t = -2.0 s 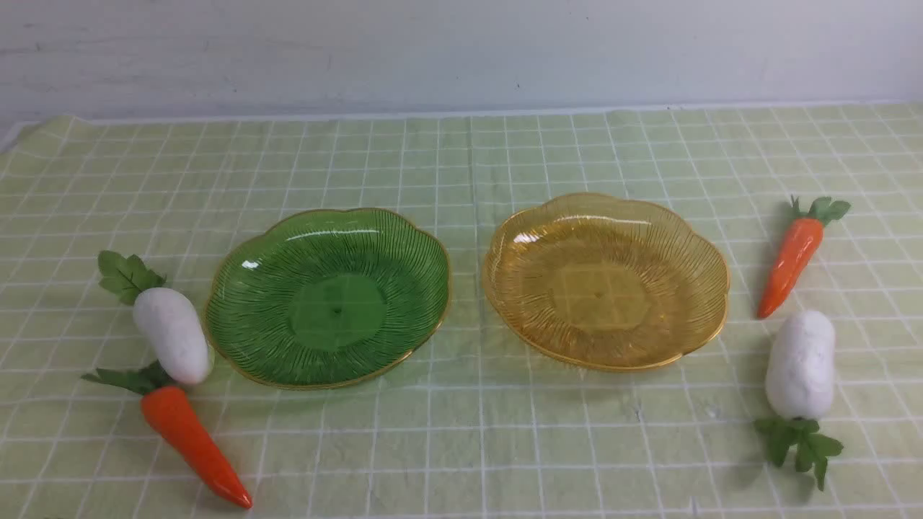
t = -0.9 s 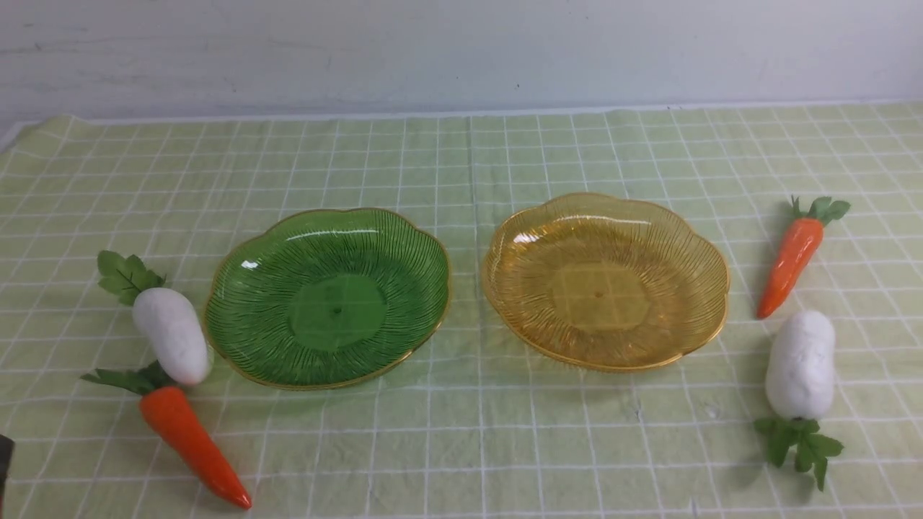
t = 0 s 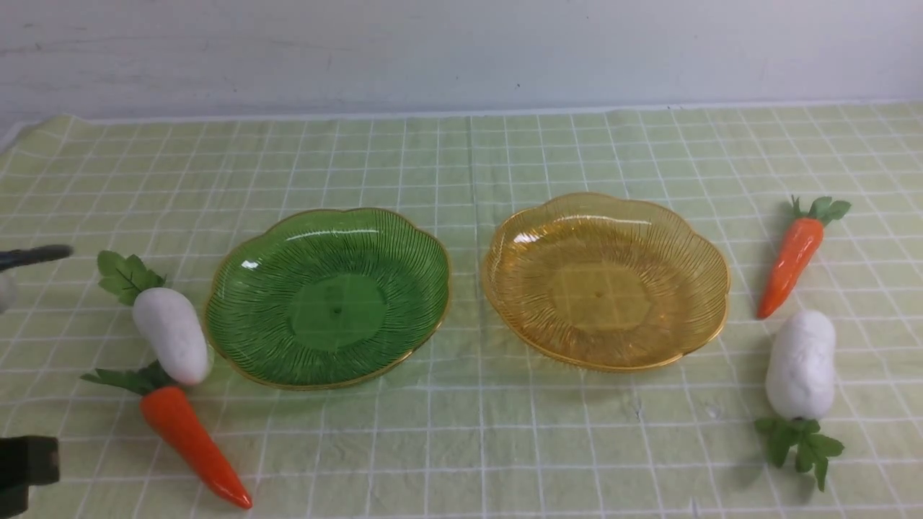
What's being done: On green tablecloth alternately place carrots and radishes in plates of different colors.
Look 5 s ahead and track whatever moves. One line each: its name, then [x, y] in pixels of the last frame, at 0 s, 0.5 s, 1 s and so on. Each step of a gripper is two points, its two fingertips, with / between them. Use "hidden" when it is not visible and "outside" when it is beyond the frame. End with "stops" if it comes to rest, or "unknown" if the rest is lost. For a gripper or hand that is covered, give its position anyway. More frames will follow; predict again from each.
orange carrot: [180, 434] [180, 434] [180, 434] [172, 447] [209, 355] [284, 238] [315, 286] [324, 304] stops
white radish: [162, 320] [162, 320] [162, 320] [157, 327] [147, 336] stops
white radish: [800, 388] [800, 388] [800, 388] [800, 388] [800, 388] [800, 388] [811, 392] [779, 244] [681, 230] [620, 264] [596, 271]
robot's left gripper: [10, 489]/[10, 489] [119, 416]/[122, 415] [153, 450]/[222, 431] [184, 477]/[208, 470] [175, 421]/[202, 417] [287, 244]/[307, 244] [288, 284]/[341, 280] [283, 212]/[285, 212] [149, 261]/[149, 261] [121, 282]/[121, 282] [116, 294]/[116, 294]
robot's right gripper: outside outside [914, 401]/[914, 401] [894, 428]/[894, 428] outside [840, 321]/[907, 330] [777, 362]/[838, 374] [770, 238]/[820, 250] [636, 199]/[676, 209] [648, 226]/[703, 233] [784, 211]/[850, 223]

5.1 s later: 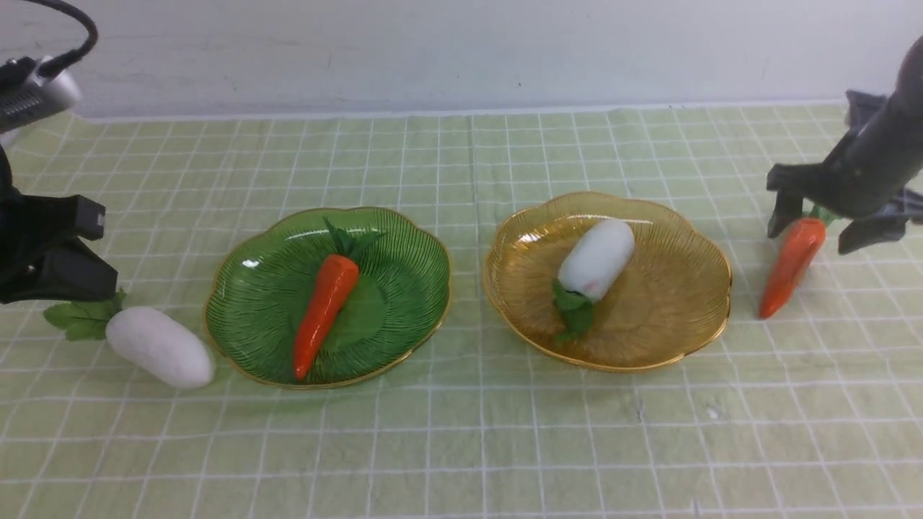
white radish: [143, 339] [143, 339] [143, 339] [143, 339] [143, 339] [151, 284] [173, 147] [278, 131] [439, 196] [600, 261] [593, 260]
white radish: [593, 271] [626, 290] [648, 302] stops
orange carrot: [796, 255] [626, 177] [472, 192] [385, 289] [371, 296] stops
robot's left gripper: [108, 285]/[108, 285] [82, 264]/[82, 264] [83, 268]/[83, 268] [90, 297]/[95, 295] [81, 339]/[144, 300] [132, 357]/[180, 314] [70, 238]/[120, 219] [462, 153]/[509, 149] [539, 250]/[584, 245] [539, 232]/[561, 231] [419, 166]/[419, 166]
robot's right gripper: [774, 233]/[836, 246] [762, 160]/[786, 170] [404, 230]/[427, 234] [374, 231]/[435, 247] [456, 60]/[513, 68] [461, 72]/[519, 75] outside [902, 23]/[904, 23] outside outside outside

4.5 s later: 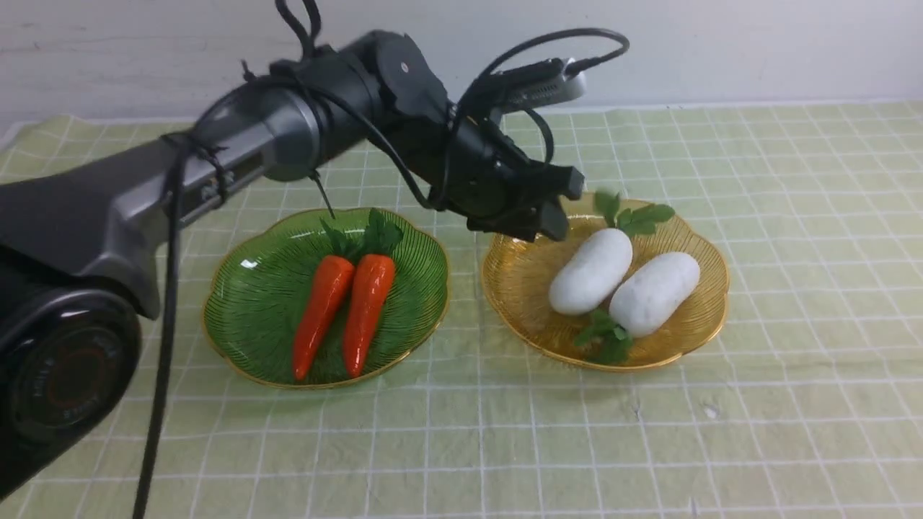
robot's left gripper: [539, 232]/[561, 231] [419, 166]/[419, 166] [245, 182]/[245, 182] [75, 215]/[75, 215] [108, 267]/[108, 267] [70, 453]/[70, 453] outside outside stops

